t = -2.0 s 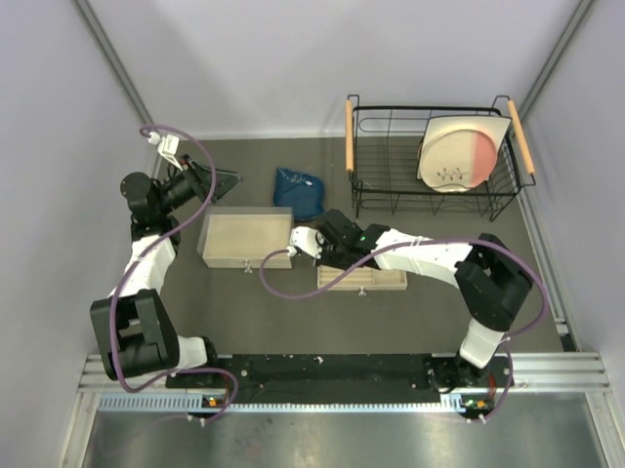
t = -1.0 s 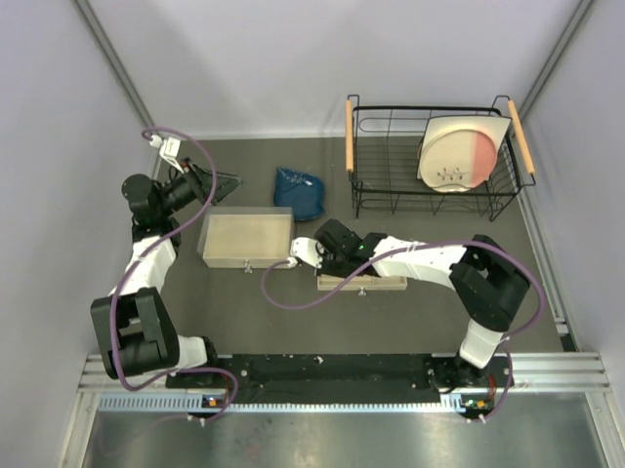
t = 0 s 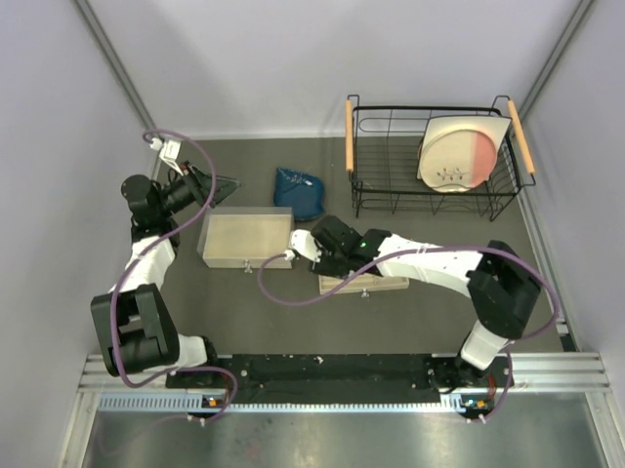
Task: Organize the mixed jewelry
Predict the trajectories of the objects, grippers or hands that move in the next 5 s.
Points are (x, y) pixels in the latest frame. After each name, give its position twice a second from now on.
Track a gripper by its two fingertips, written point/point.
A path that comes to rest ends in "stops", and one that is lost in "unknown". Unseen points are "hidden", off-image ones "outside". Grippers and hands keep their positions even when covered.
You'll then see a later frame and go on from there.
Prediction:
beige jewelry box with clear top: (247, 238) (247, 238) (247, 238) (247, 238) (247, 238) (247, 238) (251, 240) (262, 244) (269, 249) (273, 253) (274, 252)
beige jewelry drawer with ring slots: (362, 267) (361, 267) (361, 267) (363, 265) (361, 265) (335, 278) (308, 291) (292, 297) (279, 300) (268, 303) (271, 299)
robot's left gripper: (236, 180)/(241, 182) (217, 166)/(228, 167) (204, 181)/(216, 178) (200, 185)/(212, 182) (198, 190)/(210, 186) (194, 198)/(206, 192) (217, 208)/(228, 203) (234, 212)/(245, 208) (238, 217)/(249, 213) stops
robot's right gripper: (335, 266)/(339, 248) (386, 279)/(391, 258) (391, 295)/(392, 274) (385, 294)/(386, 281) (381, 288)/(382, 288) (362, 300)/(362, 299) (334, 311)/(334, 310) (319, 317)/(319, 316) (301, 326)/(301, 325) (291, 325)/(291, 324) (294, 321)/(294, 321)

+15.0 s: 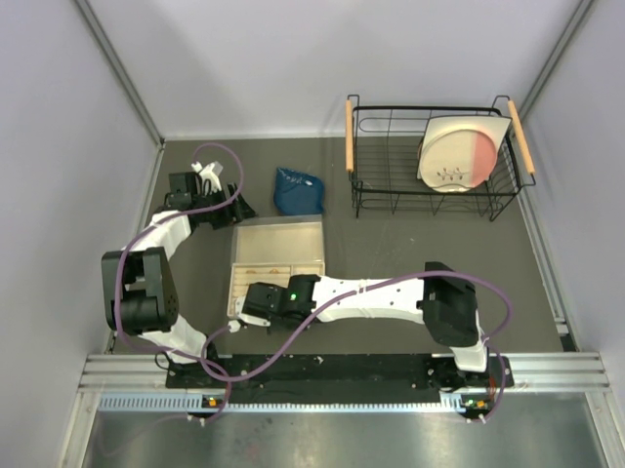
beige jewelry drawer with ring slots: (276, 291) (275, 291) (275, 288) (274, 285) (274, 283) (276, 281) (277, 279) (278, 275) (279, 267) (282, 259) (283, 258)
robot's left gripper: (242, 221)/(258, 216) (242, 221)/(258, 215) (244, 219)/(260, 215) (246, 218)/(262, 213) (248, 219)/(264, 215) (250, 221)/(266, 216) (251, 221)/(266, 217) (252, 221)/(268, 217) stops
robot's right gripper: (299, 314)/(299, 314) (298, 312)/(298, 311) (299, 308)/(299, 308) (296, 305)/(296, 305) (297, 308)/(297, 307) (297, 309)/(297, 309) (297, 304)/(297, 303) (297, 298)/(297, 298) (293, 289)/(293, 281) (290, 286)/(291, 275) (295, 306)/(295, 295)

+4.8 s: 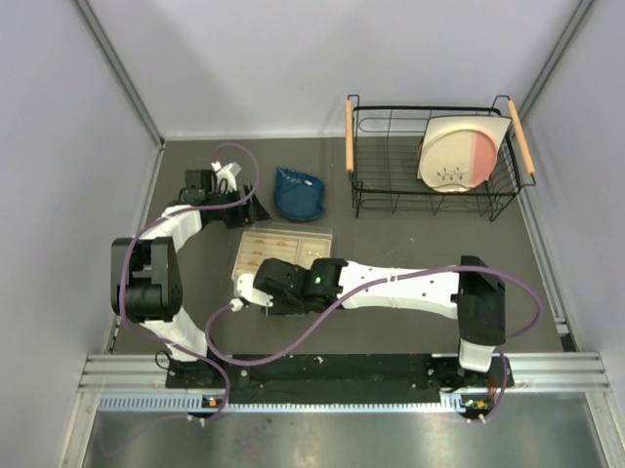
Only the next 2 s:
beige jewelry drawer with ring slots: (282, 259) (284, 255) (286, 249) stops
robot's left gripper: (256, 222)/(272, 218) (256, 223)/(272, 219) (255, 222)/(272, 218) (249, 217)/(265, 212) (221, 176)/(242, 174)
robot's right gripper: (292, 302)/(293, 290) (295, 307)/(296, 297) (293, 284)/(295, 274) (296, 282)/(298, 272) (313, 258)/(323, 233)

